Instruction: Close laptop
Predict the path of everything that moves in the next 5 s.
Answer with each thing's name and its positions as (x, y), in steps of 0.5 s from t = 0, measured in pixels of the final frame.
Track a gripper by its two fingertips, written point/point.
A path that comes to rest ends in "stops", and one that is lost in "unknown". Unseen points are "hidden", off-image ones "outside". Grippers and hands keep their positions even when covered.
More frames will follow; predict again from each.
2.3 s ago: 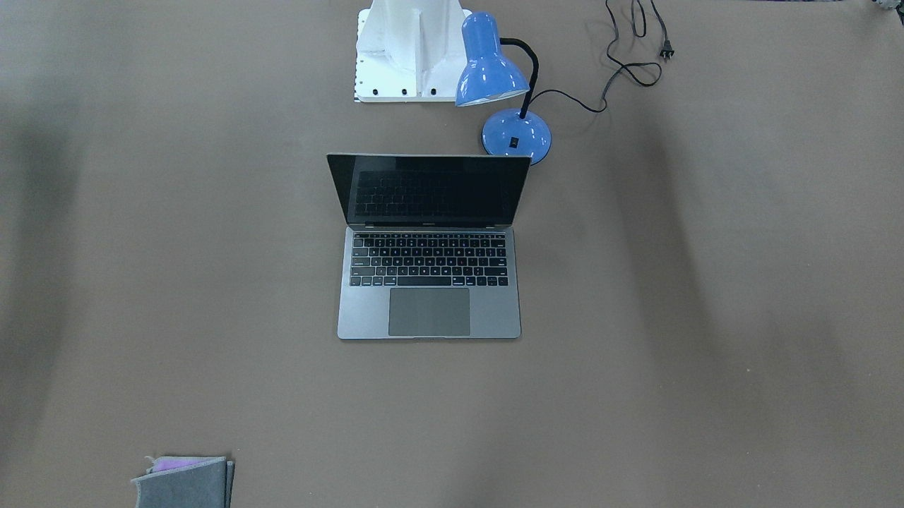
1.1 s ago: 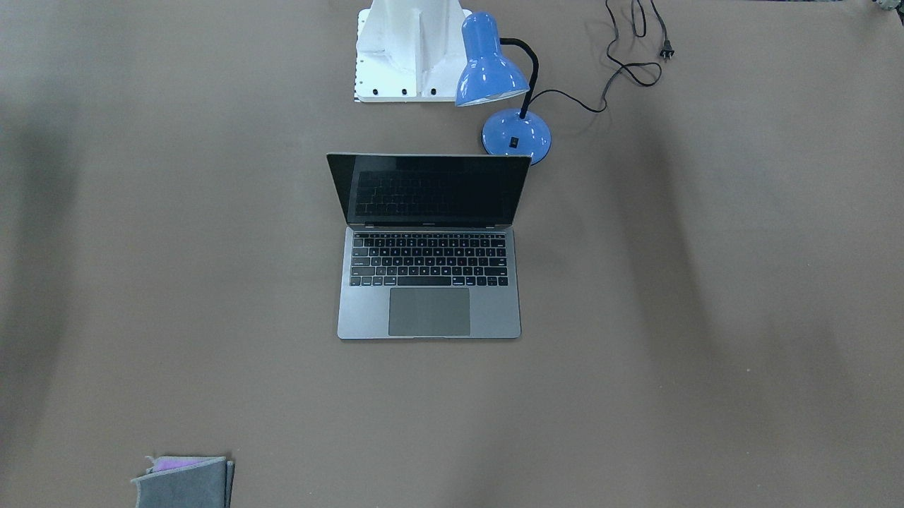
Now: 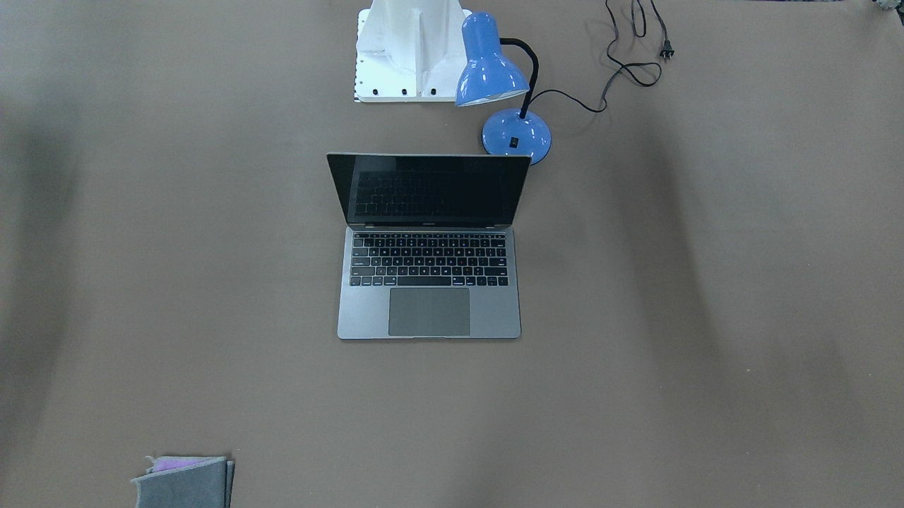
robot's left gripper: outside outside outside/(888, 251) (763, 278)/(731, 279) (630, 244)/(630, 244) (582, 203)/(582, 203) (561, 165)/(561, 165) (547, 157)/(547, 157) (534, 148)/(534, 148) (509, 134)/(509, 134) (507, 133)/(507, 133)
robot's right gripper: outside outside outside (79, 252)/(38, 263) (144, 235)/(144, 235) (176, 194)/(176, 194) (204, 160)/(204, 160) (255, 141)/(255, 141) (313, 125)/(313, 125) (318, 124)/(318, 124) (326, 131)/(326, 131)

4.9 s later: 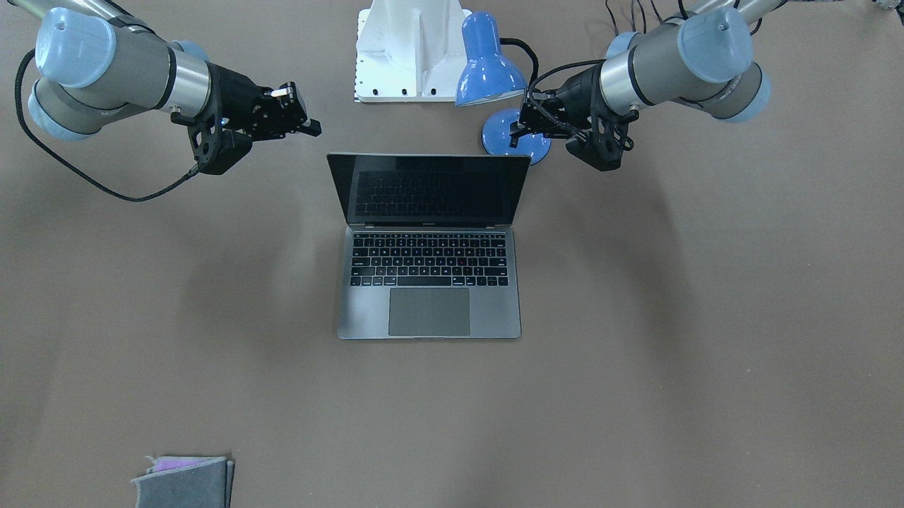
silver laptop: (429, 244) (429, 245) (429, 245) (429, 248) (429, 253) (429, 258) (429, 261) (429, 264) (429, 267) (429, 269) (429, 275)
robot's left gripper: (507, 133)/(507, 133) (507, 135)/(507, 135) (510, 150)/(510, 150) (515, 166)/(515, 166) (514, 180)/(514, 180) (514, 186)/(514, 186) (517, 195)/(517, 195) (518, 199)/(518, 199) (519, 201)/(519, 201) (516, 205)/(516, 205) (511, 211)/(511, 211)
robot's right gripper: (324, 130)/(324, 130) (332, 141)/(332, 141) (336, 158)/(336, 158) (330, 175)/(330, 175) (330, 195)/(330, 195) (294, 194)/(294, 194) (305, 149)/(305, 149) (367, 139)/(367, 139) (382, 162)/(382, 162) (370, 190)/(370, 190) (366, 210)/(366, 210)

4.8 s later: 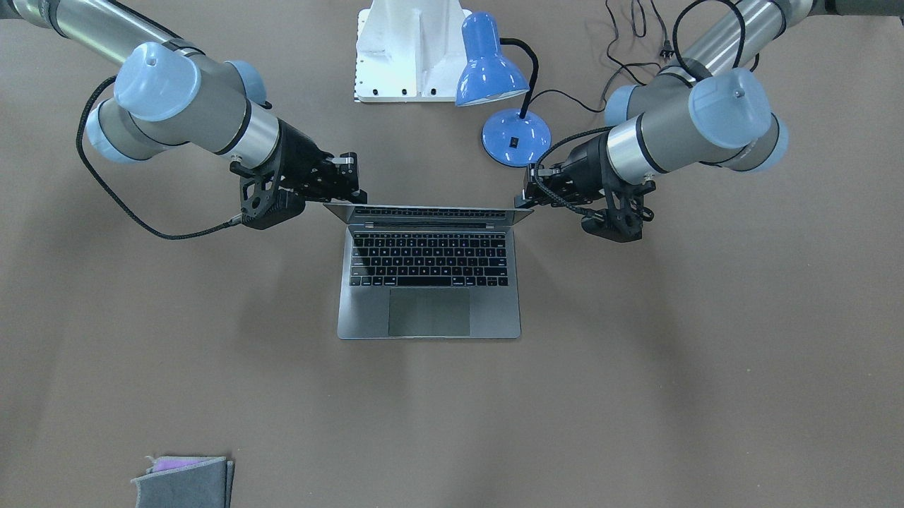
robot's left gripper: (513, 207)/(513, 207) (511, 217)/(511, 217) (510, 230)/(510, 230) (499, 255)/(499, 255) (487, 280)/(487, 280) (486, 297)/(486, 297) (487, 305)/(487, 305) (487, 309)/(487, 309) (487, 313)/(487, 313) (484, 313)/(484, 313) (511, 311)/(511, 311)
robot's right gripper: (369, 202)/(369, 202) (365, 223)/(365, 223) (364, 245)/(364, 245) (368, 257)/(368, 257) (368, 267)/(368, 267) (368, 284)/(368, 284) (364, 295)/(364, 295) (367, 295)/(367, 295) (370, 294)/(370, 294) (370, 296)/(370, 296) (318, 314)/(318, 314)

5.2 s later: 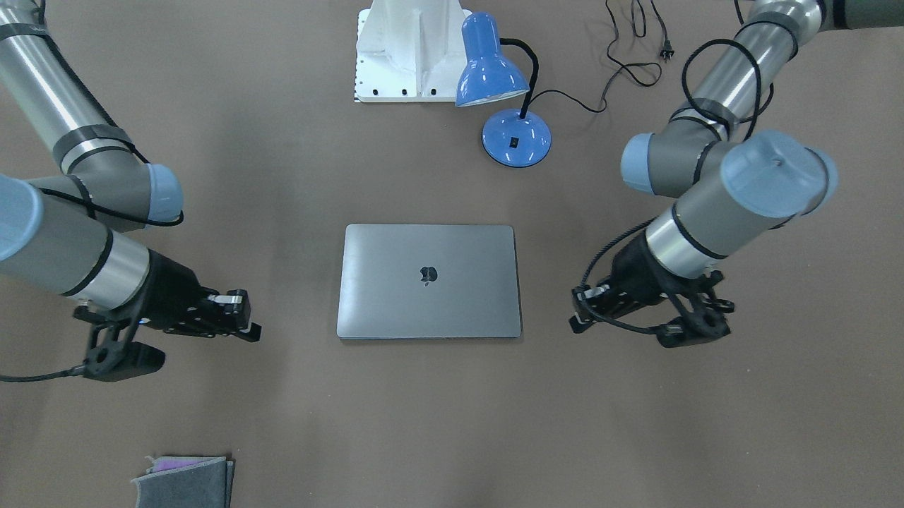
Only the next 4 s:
robot's left gripper: (569, 329)/(569, 329) (770, 359)/(749, 361) outside/(895, 321) outside outside outside outside stops
robot's right gripper: (264, 335)/(264, 335) (127, 378)/(112, 380) outside outside outside outside outside outside outside

